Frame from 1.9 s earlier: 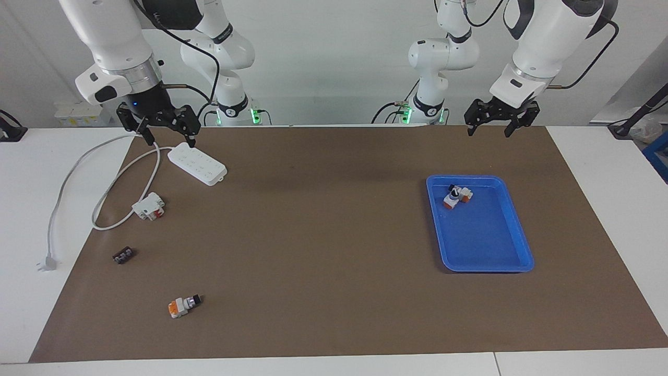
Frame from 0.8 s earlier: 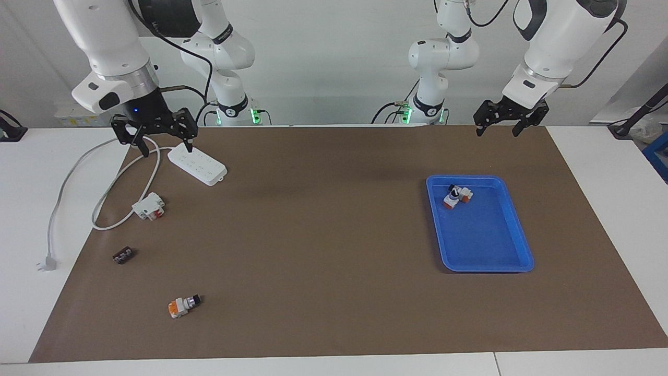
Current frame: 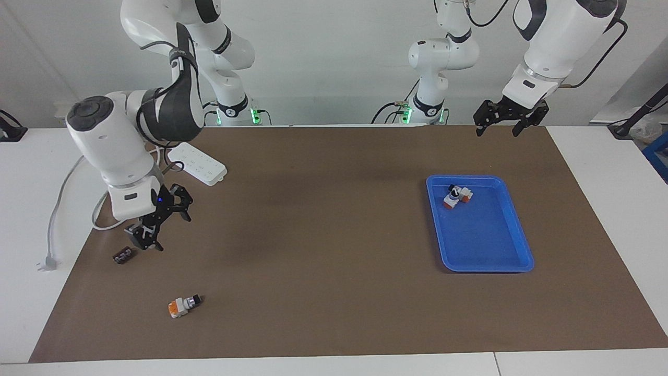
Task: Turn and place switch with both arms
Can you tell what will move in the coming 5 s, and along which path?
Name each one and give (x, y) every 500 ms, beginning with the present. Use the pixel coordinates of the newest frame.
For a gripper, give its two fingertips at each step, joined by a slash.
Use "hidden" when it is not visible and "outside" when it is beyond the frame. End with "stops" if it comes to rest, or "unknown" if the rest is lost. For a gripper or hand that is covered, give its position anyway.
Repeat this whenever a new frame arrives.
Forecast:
orange and white rotary switch with black knob: (184, 306) (184, 306) (184, 306) (184, 306) (184, 306) (184, 306) (182, 303) (192, 263) (238, 207) (291, 171) (326, 158)
robot's left gripper: (481, 133)/(515, 133) (476, 136)/(510, 136) (476, 136)/(510, 137) (475, 135)/(509, 137) (474, 135)/(508, 136) (474, 136)/(507, 137) (475, 138)/(509, 139) (470, 139)/(503, 140) (438, 130)/(467, 136) (408, 124)/(427, 127) (365, 128)/(375, 127)
robot's right gripper: (161, 249)/(186, 222) (179, 277)/(183, 247) (185, 294)/(179, 266) (180, 307)/(172, 279) (180, 317)/(172, 290) (182, 321)/(175, 295) (180, 315)/(179, 301) (183, 278)/(185, 265) (226, 218)/(227, 205) (293, 179)/(292, 167) (328, 168)/(326, 157)

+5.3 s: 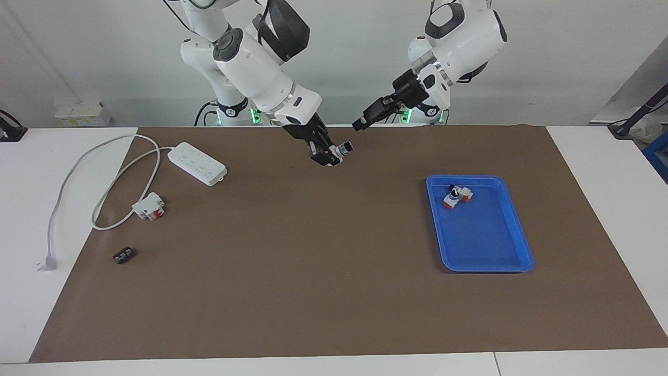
robot's left gripper: (355, 128)/(361, 127) (357, 137)/(360, 136) (360, 142)/(362, 141) (360, 145)/(362, 143) (355, 147)/(358, 146) (355, 148)/(357, 148) stops

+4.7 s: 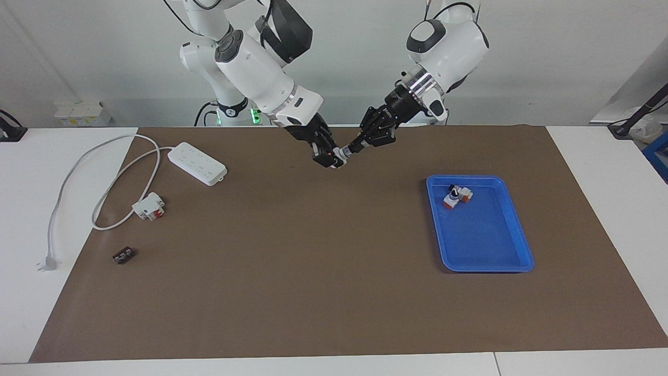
orange and white rotary switch with black knob: (339, 156) (339, 156) (338, 157) (340, 157) (340, 157) (352, 168) (373, 173) (402, 176) (441, 177) (468, 182) (488, 189)
robot's left gripper: (354, 150)/(353, 148) (354, 150)/(352, 148) (354, 151)/(352, 148) (356, 151)/(353, 148) (356, 151)/(353, 148) (365, 159)/(363, 156) (377, 163)/(375, 161) (409, 168)/(408, 166) (450, 168)/(451, 167) (485, 166)/(487, 165) (501, 177)/(504, 176)
robot's right gripper: (340, 166)/(339, 155) (340, 167)/(338, 155) (340, 167)/(339, 156) (342, 167)/(340, 156) (342, 167)/(340, 156) (338, 168)/(335, 144) (308, 180)/(314, 154) (243, 199)/(267, 175) (181, 202)/(219, 190) (146, 171)/(184, 172) (151, 152)/(187, 157)

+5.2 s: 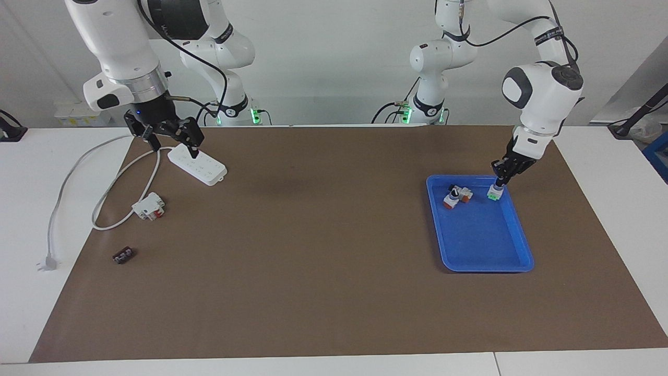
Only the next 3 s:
orange and white rotary switch with black knob: (496, 191) (501, 210) stops
robot's left gripper: (502, 183)/(505, 182) (502, 168)/(515, 165) (496, 136)/(513, 134) (479, 118)/(508, 118) (477, 126)/(512, 128) (477, 130)/(512, 133) (476, 134)/(511, 137)

